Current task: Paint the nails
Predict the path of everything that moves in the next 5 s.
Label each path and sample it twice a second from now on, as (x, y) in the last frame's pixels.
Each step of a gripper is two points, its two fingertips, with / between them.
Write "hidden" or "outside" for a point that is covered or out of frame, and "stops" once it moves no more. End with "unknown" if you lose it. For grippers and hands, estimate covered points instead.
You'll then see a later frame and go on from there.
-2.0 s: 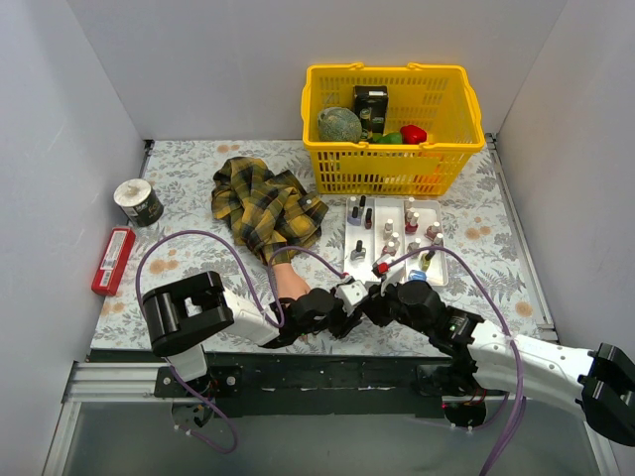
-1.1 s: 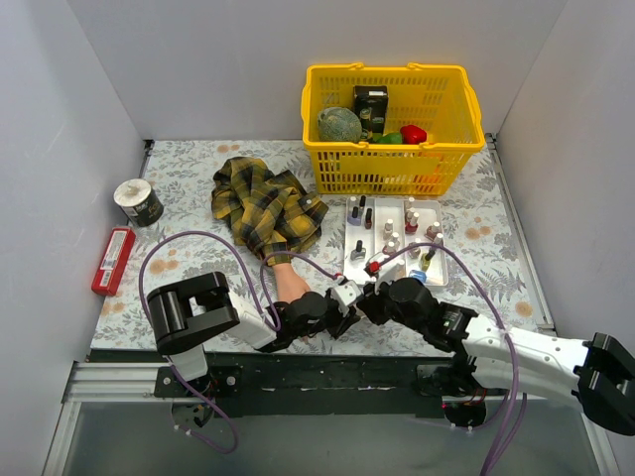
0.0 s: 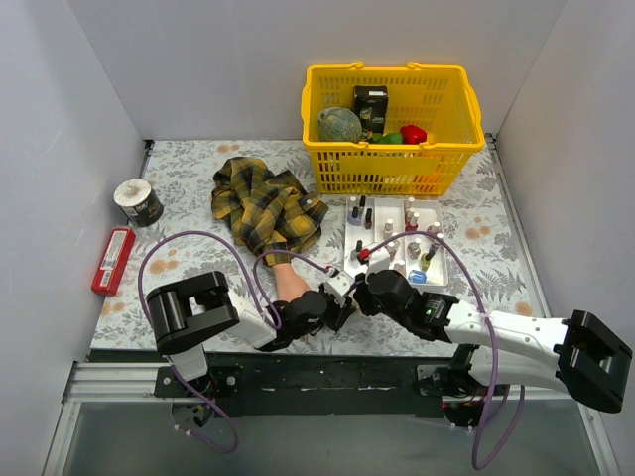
pale nail polish bottle with white cap: (354, 305) (356, 307) (355, 311) (355, 312) (354, 314) (353, 314) (351, 315) stops
robot's left gripper: (350, 302)/(355, 307) (352, 305)/(357, 311) (351, 310)/(355, 316) (352, 312)/(356, 318) (349, 315)/(353, 321) (351, 314)/(355, 320) (355, 322)/(358, 329) (355, 324)/(358, 330) (353, 324)/(356, 331) (351, 322)/(354, 328) (349, 321)/(352, 327)
robot's right gripper: (354, 295)/(359, 292) (358, 297)/(371, 289) (356, 305)/(368, 295) (358, 304)/(361, 301) (355, 308)/(358, 306) (352, 312)/(362, 302) (347, 318)/(356, 304) (349, 316)/(354, 308) (350, 314)/(352, 310) stops

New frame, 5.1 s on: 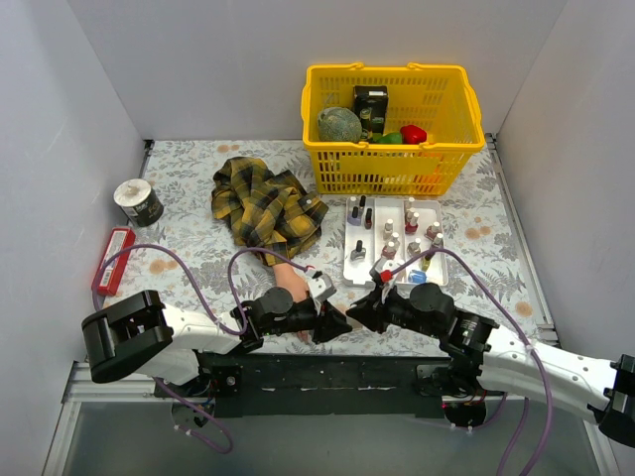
pale nail polish bottle with white cap: (349, 319) (352, 313) (355, 306) (354, 301) (350, 298) (350, 297) (355, 298) stops
robot's left gripper: (348, 320)/(351, 326) (348, 314)/(352, 320) (349, 305)/(354, 310) (351, 300)/(356, 305) (345, 296)/(350, 300) (343, 299)/(348, 303) (350, 301)/(355, 306) (347, 301)/(357, 311) (333, 299)/(349, 315) (306, 308)/(329, 325) (294, 290)/(320, 297)
robot's right gripper: (347, 310)/(349, 307) (350, 303)/(353, 300) (352, 293)/(356, 291) (357, 288)/(360, 286) (351, 291)/(370, 284) (362, 300)/(378, 292) (364, 303)/(381, 295) (365, 304)/(382, 295) (361, 311)/(380, 299) (353, 304)/(373, 291) (350, 303)/(370, 291)

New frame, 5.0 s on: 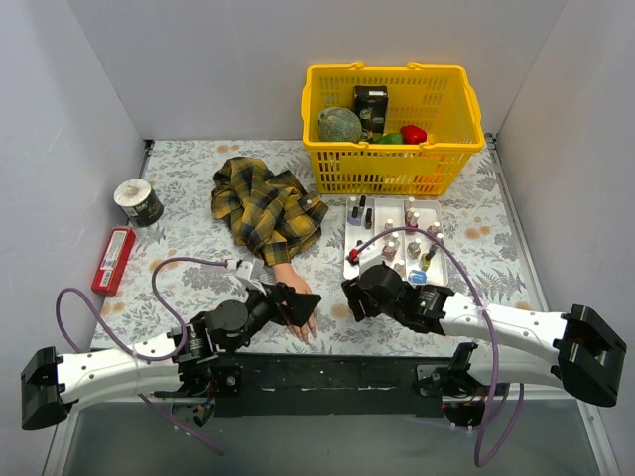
pale nail polish bottle with white cap: (356, 301) (356, 301) (356, 301) (356, 297) (356, 277) (360, 269) stops
robot's left gripper: (294, 288)/(320, 295) (262, 283)/(295, 280) (251, 282)/(285, 277) (252, 283)/(286, 278) (253, 283)/(288, 278) (255, 282)/(290, 279) (256, 283)/(290, 280) (256, 283)/(290, 280) (257, 283)/(291, 281) (257, 283)/(291, 281) (254, 283)/(287, 278)
robot's right gripper: (350, 303)/(370, 291) (350, 301)/(366, 292) (351, 304)/(364, 296) (352, 300)/(362, 294) (349, 265)/(359, 260) (360, 262)/(370, 258) (356, 264)/(366, 260) (354, 267)/(364, 262) (350, 271)/(367, 263) (357, 255)/(374, 247) (391, 261)/(411, 255)

